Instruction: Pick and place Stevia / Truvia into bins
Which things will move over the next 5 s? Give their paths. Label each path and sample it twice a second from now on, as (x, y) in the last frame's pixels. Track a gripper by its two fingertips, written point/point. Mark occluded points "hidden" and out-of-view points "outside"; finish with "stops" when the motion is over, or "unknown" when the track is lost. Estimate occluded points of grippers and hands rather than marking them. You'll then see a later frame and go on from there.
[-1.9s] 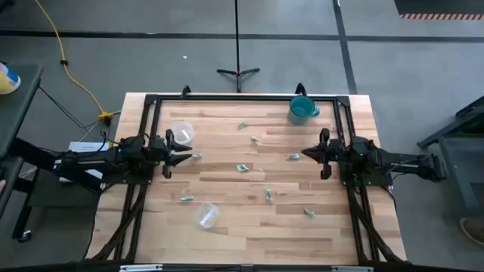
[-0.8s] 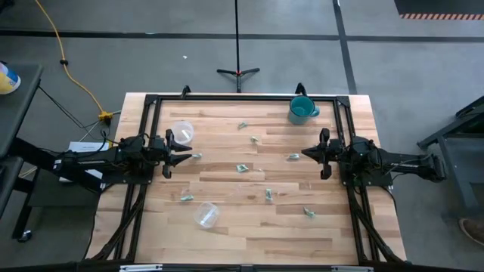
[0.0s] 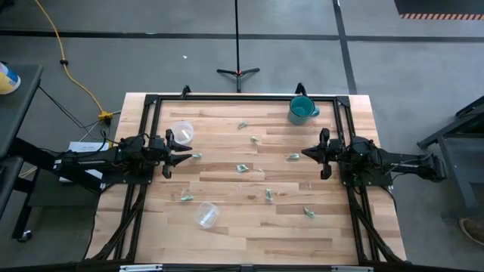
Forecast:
robot's left gripper: (191, 149)/(191, 156) (191, 149)/(191, 156) (191, 149)/(191, 156) (191, 149)/(191, 156) (191, 149)/(191, 156) (190, 141)/(190, 147) (188, 128)/(190, 139) (204, 138)/(208, 152) (196, 148)/(202, 161) (191, 147)/(197, 160) (192, 149)/(197, 162)
robot's right gripper: (302, 151)/(302, 151) (302, 151)/(302, 151) (302, 151)/(302, 151) (302, 147)/(302, 147) (306, 134)/(306, 134) stops

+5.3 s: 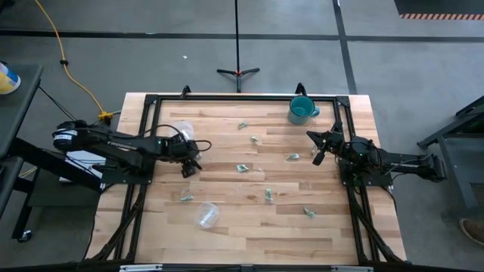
green sweetener packet: (197, 156) (202, 156) (207, 157) (211, 157) hidden hidden hidden hidden hidden hidden (181, 137)
robot's left gripper: (192, 150)/(196, 162) (194, 157)/(196, 161) (205, 150)/(205, 153) (205, 146)/(206, 152) (211, 153)/(211, 165) (212, 160)/(212, 163) (207, 144)/(207, 145) (182, 134)/(182, 135) (177, 127)/(181, 134) (197, 160)/(199, 169) (184, 189)/(187, 198)

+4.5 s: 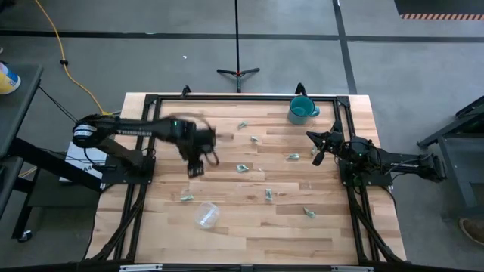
robot's left gripper: (197, 160)/(199, 169) (184, 189)/(187, 198) (183, 192)/(186, 201) (182, 191)/(185, 199) (186, 189)/(189, 198) (184, 192)/(187, 200) (185, 195)/(186, 199) (192, 167)/(193, 168) (183, 132)/(183, 132) (178, 122)/(184, 126) (178, 122)/(186, 129)

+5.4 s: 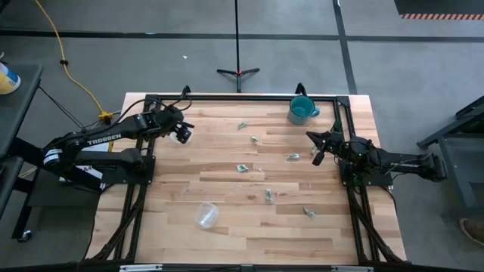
robot's left gripper: (171, 118)/(185, 127) (166, 125)/(180, 128) (171, 124)/(182, 128) (174, 120)/(185, 125) (185, 122)/(194, 128) (228, 139)/(230, 150) (239, 159)/(240, 171) (244, 161)/(245, 173) (242, 162)/(242, 174) (241, 164)/(242, 172) (238, 166)/(237, 167)

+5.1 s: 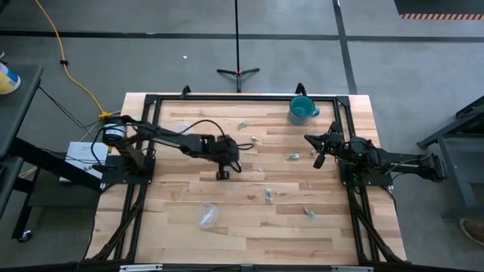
robot's left gripper: (234, 160)/(234, 162) (196, 137)/(196, 139) (178, 130)/(180, 133) (179, 124)/(185, 133) (221, 115)/(226, 128) (238, 119)/(242, 130) (237, 119)/(241, 130) (239, 122)/(243, 131) (241, 118)/(246, 130) (237, 121)/(243, 133) (237, 123)/(243, 133)

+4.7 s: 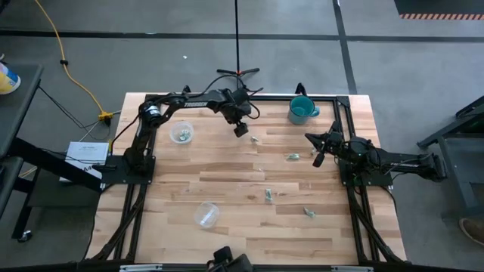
robot's left gripper: (238, 122)/(244, 132) (238, 123)/(242, 131) (240, 125)/(241, 128) (236, 131)/(236, 132) (215, 139)/(215, 140) (195, 128)/(195, 129) (178, 132)/(178, 133) (186, 131)/(186, 132) (185, 132)/(185, 133) (183, 129)/(185, 132) (195, 132)/(198, 139)

